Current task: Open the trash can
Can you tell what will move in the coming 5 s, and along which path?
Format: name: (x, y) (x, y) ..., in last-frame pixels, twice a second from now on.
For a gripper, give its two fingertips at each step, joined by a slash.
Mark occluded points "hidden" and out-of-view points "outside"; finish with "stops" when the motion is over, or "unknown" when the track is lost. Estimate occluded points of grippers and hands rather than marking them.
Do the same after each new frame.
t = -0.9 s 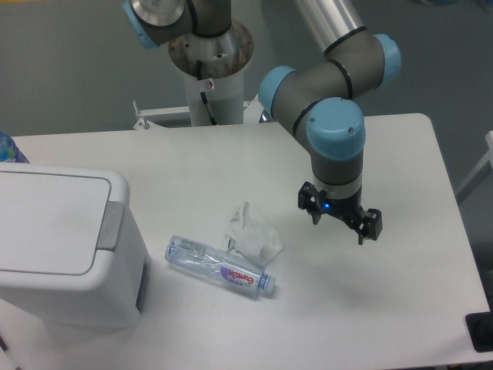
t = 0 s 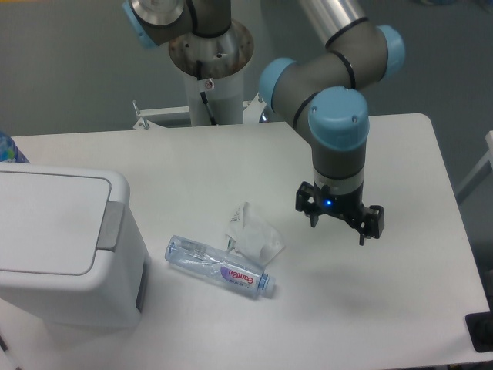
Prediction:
white trash can lid: (46, 223) (46, 223) (46, 223) (46, 223) (46, 223) (46, 223) (46, 223) (46, 223) (8, 193) hidden hidden
gripper: (365, 244)/(320, 228) (330, 246)/(278, 234) (273, 256)/(215, 251) (210, 256)/(146, 248) (189, 243)/(127, 234) (184, 238)/(123, 230) (180, 242)/(120, 234) (176, 247)/(115, 240) (176, 247)/(116, 240) (176, 248)/(116, 242) (184, 247)/(124, 241)

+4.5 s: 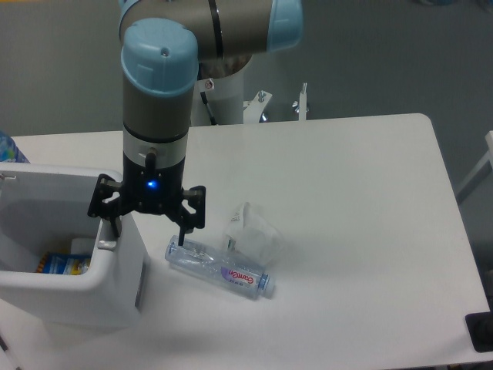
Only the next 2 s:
gripper: (176, 248)/(116, 242) (184, 247)/(124, 241) (257, 246)/(199, 239) (352, 240)/(298, 229) (363, 245)/(313, 229)

